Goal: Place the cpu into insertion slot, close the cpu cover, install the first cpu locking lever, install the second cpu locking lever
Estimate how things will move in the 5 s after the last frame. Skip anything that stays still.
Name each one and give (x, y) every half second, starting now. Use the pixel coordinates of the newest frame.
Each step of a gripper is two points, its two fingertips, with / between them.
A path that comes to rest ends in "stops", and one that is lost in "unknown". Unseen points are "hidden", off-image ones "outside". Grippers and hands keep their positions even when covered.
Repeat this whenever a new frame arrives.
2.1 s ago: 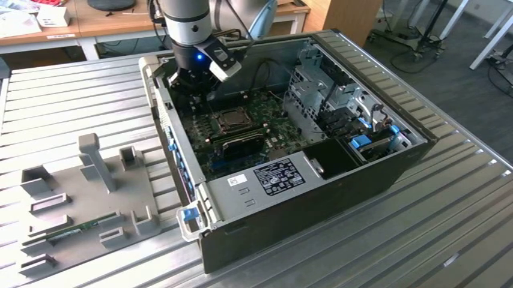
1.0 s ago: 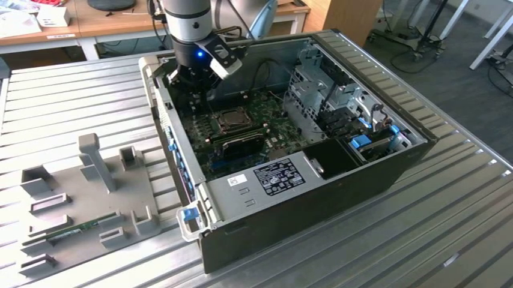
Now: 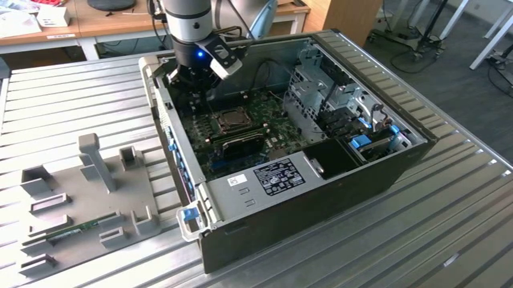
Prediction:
metal cpu locking lever: (208, 102) (208, 102) (208, 102) (208, 102) (208, 102) (208, 102) (208, 102) (210, 101) (211, 101) (213, 100) (222, 102)

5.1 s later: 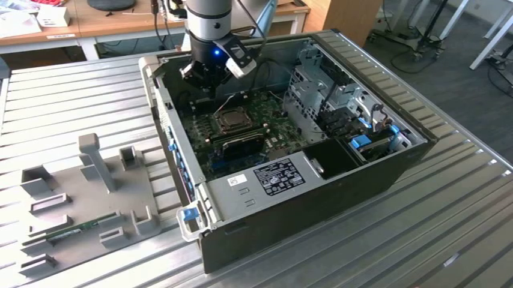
gripper: (213, 96)/(212, 96) (213, 96)/(213, 96) (216, 96)/(216, 96) (220, 96)/(220, 96) (223, 97)/(223, 97) stops

